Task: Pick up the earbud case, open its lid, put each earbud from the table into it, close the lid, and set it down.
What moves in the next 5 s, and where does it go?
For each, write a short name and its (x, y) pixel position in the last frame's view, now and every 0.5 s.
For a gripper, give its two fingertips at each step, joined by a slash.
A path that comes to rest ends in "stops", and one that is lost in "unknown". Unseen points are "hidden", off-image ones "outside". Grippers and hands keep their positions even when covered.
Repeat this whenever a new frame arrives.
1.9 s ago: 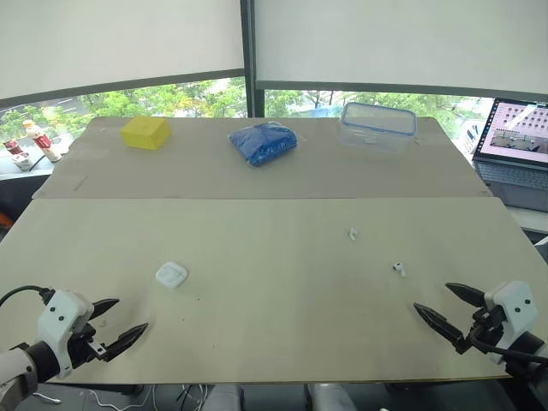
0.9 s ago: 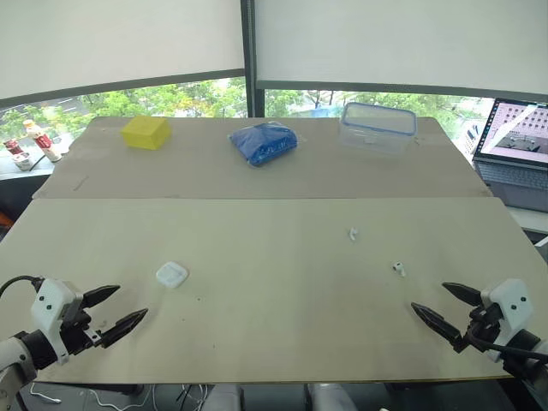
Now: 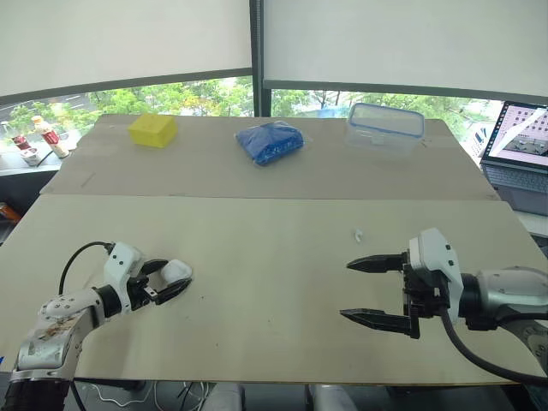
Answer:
white earbud case: (176, 273) (176, 275) (184, 275) (228, 271) (271, 268) (306, 264) (310, 263) (317, 263) (317, 273) (317, 283) (313, 288)
left gripper: (169, 261)/(192, 278) (168, 265)/(189, 282) (176, 267)/(195, 285) (222, 260)/(234, 285) (267, 254)/(273, 285) (304, 248)/(306, 285) (303, 247)/(308, 284) (289, 250)/(294, 292) (302, 258)/(305, 299) (312, 266)/(313, 305) (309, 279)/(311, 301)
right gripper: (346, 266)/(339, 312) (331, 252)/(324, 295) (318, 242)/(311, 282) (318, 251)/(306, 282) (317, 260)/(301, 281) (316, 268)/(297, 280) (315, 267)/(302, 275) (322, 265)/(310, 276) (322, 271)/(314, 286) (323, 276)/(319, 296) (328, 276)/(326, 306)

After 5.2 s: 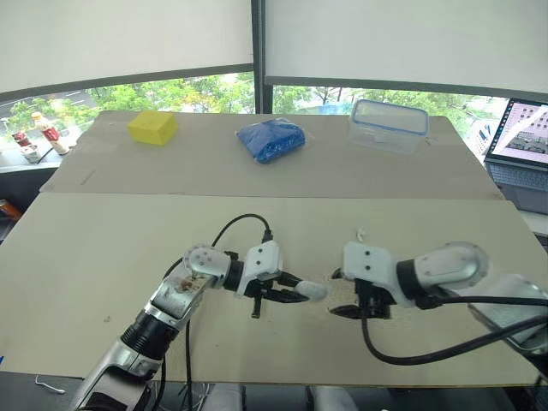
white earbud case: (312, 290) (309, 277) (307, 278) (297, 273) (263, 249) (257, 241) (258, 240) (261, 243) (262, 247) (262, 249) (263, 255)
white earbud: (360, 235) hidden hidden hidden (360, 235) (355, 234) (357, 235) (360, 235) hidden hidden (360, 280)
left gripper: (307, 284)/(310, 299) (305, 271)/(308, 286) (303, 274)/(306, 289) (293, 272)/(297, 287) (260, 250)/(267, 260) (253, 244)/(261, 252) (254, 243)/(263, 252) (256, 245)/(265, 255) (256, 248)/(265, 258) (257, 251)/(266, 261) (258, 257)/(267, 267)
right gripper: (330, 277)/(329, 311) (319, 247)/(313, 292) (318, 236)/(308, 279) (338, 237)/(322, 275) (414, 264)/(382, 290) (473, 299)/(432, 313) (432, 269)/(397, 277) (372, 231)/(349, 235) (358, 228)/(347, 233) (350, 240)/(345, 246) (357, 276)/(355, 285)

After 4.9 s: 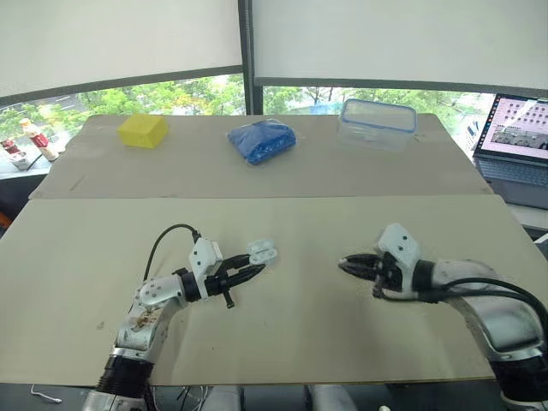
white earbud case: (263, 253) (264, 261) (267, 261) (268, 259) (272, 261) (273, 265) (275, 266) (277, 267) (283, 254) (292, 231) (297, 217)
white earbud: (343, 261) (404, 333) (405, 337) (405, 335) (405, 335) (405, 335) hidden hidden hidden hidden (289, 206)
left gripper: (258, 254)/(266, 265) (258, 264)/(267, 275) (260, 264)/(270, 275) (262, 262)/(271, 273) (265, 264)/(276, 275) (266, 267)/(277, 278) (268, 268)/(278, 279) (270, 269)/(280, 280) (277, 256)/(287, 267) (287, 234)/(297, 243) (293, 220)/(303, 230)
right gripper: (342, 258)/(338, 265) (397, 328)/(400, 340) (397, 331)/(400, 344) (402, 325)/(403, 340) (392, 314)/(399, 347) (399, 320)/(409, 348) (399, 325)/(405, 344) (398, 329)/(401, 340) (367, 295)/(366, 302) (316, 237)/(311, 242) (287, 204)/(280, 209)

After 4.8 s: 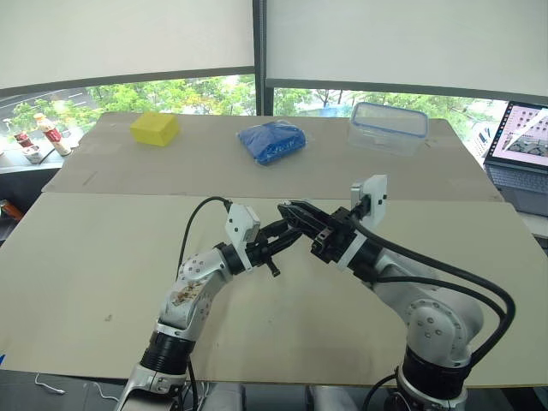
white earbud case: (297, 217) (298, 217) (298, 218) (291, 221) (283, 228) (285, 232) (289, 235) (291, 237) (291, 242) (289, 250) (287, 253)
white earbud: (287, 204) (292, 210) (293, 217) (287, 225) (278, 231) (281, 235) (285, 238) (287, 240) (287, 245) (285, 253) (283, 257)
white earbud: hidden hidden hidden hidden (409, 273) (406, 273) (407, 273) (405, 273) (401, 295) (429, 340) (433, 346)
left gripper: (293, 220)/(303, 229) (293, 221)/(304, 230) (293, 221)/(303, 231) (287, 225)/(296, 234) (277, 231)/(287, 240) (279, 235)/(289, 244) (283, 238)/(294, 246) (285, 239)/(296, 248) (285, 244)/(295, 254) (283, 253)/(293, 263) (282, 257)/(292, 266)
right gripper: (285, 202)/(277, 206) (291, 208)/(283, 212) (301, 211)/(285, 222) (352, 227)/(326, 244) (445, 280)/(410, 295) (471, 304)/(430, 317) (429, 263)/(396, 274) (410, 269)/(393, 273) (400, 290)/(394, 299) (424, 334)/(425, 346) (424, 338)/(429, 354)

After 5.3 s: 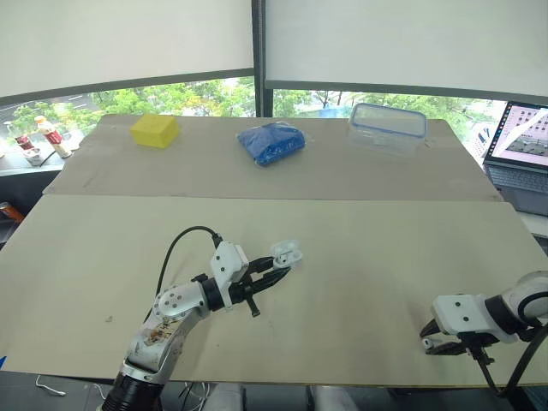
white earbud case: (286, 254) (288, 255) (289, 256) (289, 256) (289, 256) (293, 244) (297, 228) (297, 227) (296, 229) (316, 259) (327, 277)
white earbud: (282, 258) (283, 259) (284, 259) (284, 259) (284, 259) (289, 247) (292, 230) (291, 229) (291, 230) (310, 262) hidden
white earbud: (430, 343) (433, 345) (435, 346) (435, 346) hidden (365, 258) (313, 203) (302, 216) (302, 223) (322, 261) hidden
left gripper: (281, 258)/(291, 267) (282, 258)/(292, 268) (283, 259)/(293, 269) (283, 259)/(293, 269) (283, 259)/(294, 270) (288, 247)/(298, 257) (291, 229)/(302, 239) (292, 229)/(303, 238) (291, 230)/(301, 241) (310, 259)/(317, 274) (321, 275)/(327, 290)
right gripper: (420, 335)/(426, 353) (425, 329)/(434, 354) (426, 326)/(437, 355) (423, 329)/(431, 354) (424, 336)/(426, 346) (363, 250)/(360, 261) (314, 196)/(305, 205) (303, 209)/(296, 218) (304, 217)/(296, 227) (343, 215)/(333, 226) (354, 239)/(350, 244)

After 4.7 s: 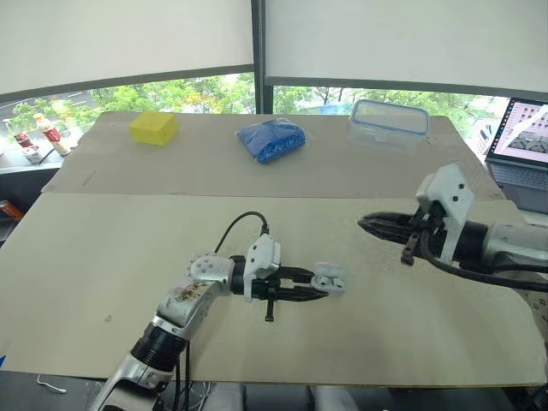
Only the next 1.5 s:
white earbud case: (330, 279) (326, 276) (321, 271) (312, 262)
left gripper: (323, 277)/(329, 295) (320, 273)/(326, 286) (316, 266)/(322, 280) (304, 253)/(315, 280)
right gripper: (362, 218)/(357, 223) (348, 254)/(345, 258) (339, 283)/(337, 286) (346, 283)/(344, 286)

